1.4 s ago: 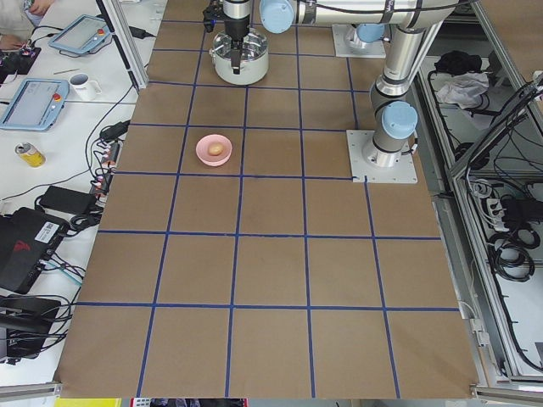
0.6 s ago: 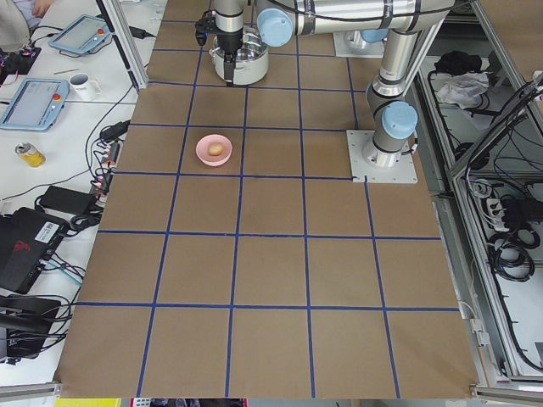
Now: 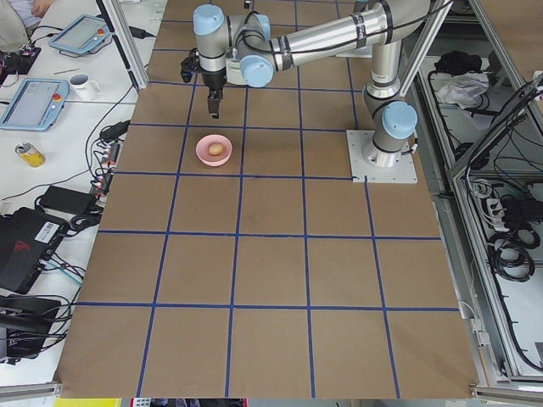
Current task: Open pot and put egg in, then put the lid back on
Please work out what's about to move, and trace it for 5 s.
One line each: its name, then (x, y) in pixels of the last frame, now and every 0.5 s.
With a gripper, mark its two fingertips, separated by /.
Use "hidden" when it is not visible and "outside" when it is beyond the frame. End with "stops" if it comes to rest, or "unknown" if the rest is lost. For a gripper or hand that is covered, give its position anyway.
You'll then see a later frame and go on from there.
brown egg: (216, 149) (216, 149) (216, 149) (216, 149) (216, 149) (216, 150) (216, 153) (214, 139) (213, 126) (216, 96) (223, 47)
glass pot lid: (240, 42) (240, 42) (240, 42) (240, 42) (240, 42) (240, 42) (240, 42) (242, 25) (244, 8) (245, 0) hidden
robot's left gripper: (216, 119)/(219, 101) (209, 143)/(213, 125) (215, 153)/(218, 135) (216, 156)/(220, 139) (217, 159)/(221, 142) (215, 161)/(219, 145) (216, 161)/(219, 149) (216, 159)/(217, 150) (213, 145)/(213, 136) (214, 100)/(215, 92) (225, 55)/(224, 47)
robot's right gripper: (245, 10)/outside (237, 24)/(235, 12) (236, 34)/(234, 22) (236, 37)/(234, 25) (236, 40)/(235, 29) (239, 41)/(238, 31) (240, 40)/(240, 33) (243, 36)/(242, 30) (246, 8)/(245, 2) outside outside

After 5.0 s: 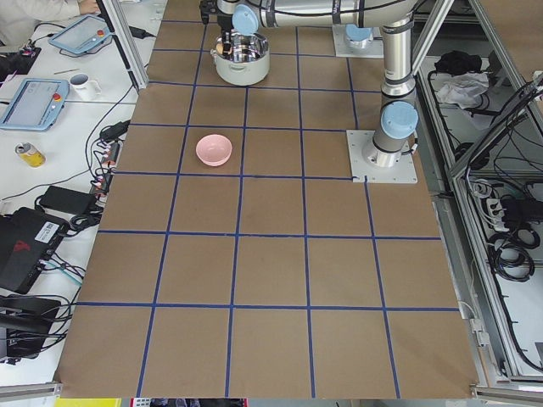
brown egg: (223, 47) (229, 49) (235, 50) (241, 51) (242, 53) (241, 51) (240, 49) (240, 48) hidden hidden hidden
robot's left gripper: (225, 55)/(224, 47) (233, 49)/(232, 41) (237, 50)/(237, 42) (241, 54)/(240, 46) (242, 57)/(241, 48) (241, 49)/(240, 36) (230, 45)/(228, 28) (218, 75)/(215, 56) (228, 88)/(225, 68) (237, 96)/(234, 80) (237, 90)/(234, 72)
robot's right gripper: outside outside outside outside outside outside outside outside (242, 15)/(241, 9) (240, 33)/(239, 26) (240, 34)/(238, 27)

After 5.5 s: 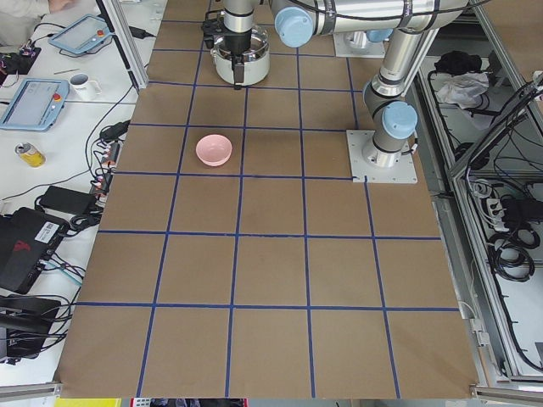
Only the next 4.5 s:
robot's right gripper: (241, 34)/(239, 27) (241, 36)/(240, 30) (242, 38)/(240, 32) (242, 39)/(240, 33) (242, 40)/(240, 34) (242, 40)/(240, 34) (241, 40)/(240, 34) (244, 35)/(241, 23) (248, 14)/(246, 3) outside

